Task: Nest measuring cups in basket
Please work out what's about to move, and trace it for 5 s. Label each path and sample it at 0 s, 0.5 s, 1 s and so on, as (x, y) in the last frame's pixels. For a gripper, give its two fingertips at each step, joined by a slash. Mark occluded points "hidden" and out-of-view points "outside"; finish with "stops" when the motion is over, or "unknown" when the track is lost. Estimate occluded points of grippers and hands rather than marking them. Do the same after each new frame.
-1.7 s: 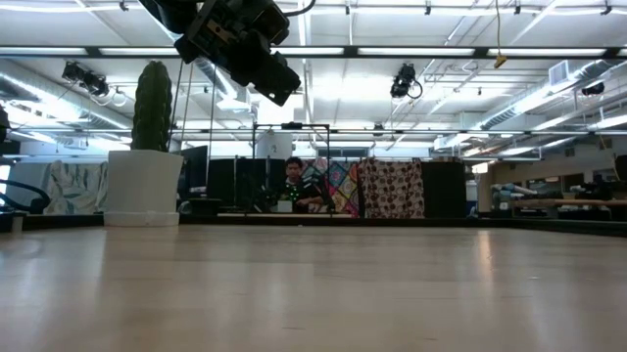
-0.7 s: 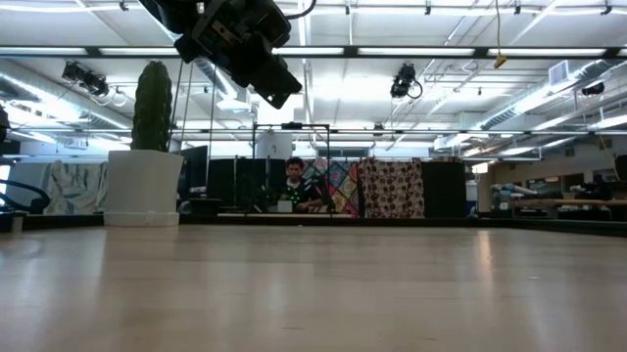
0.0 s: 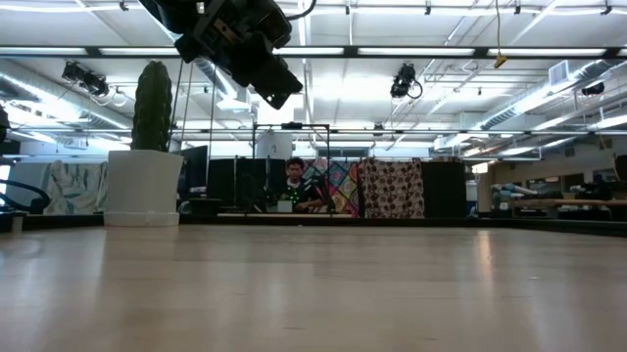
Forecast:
robot's left gripper: (300, 88)/(296, 84) (302, 86)/(299, 81) (294, 81)/(289, 76) (268, 83)/(262, 78) (268, 83)/(262, 77) (273, 25)/(266, 17) outside (286, 25)/(282, 18) (236, 16)/(233, 9) (170, 34)/(167, 28) (148, 36)/(144, 30)

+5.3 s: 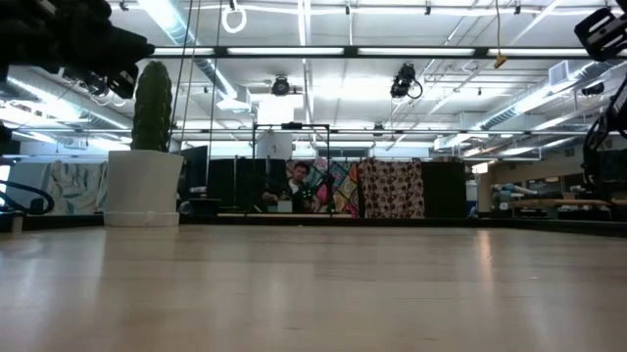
robot's left gripper: (152, 49)/(148, 43) (158, 71)/(153, 65) (146, 72)/(140, 68) (145, 108)/(139, 104) stops

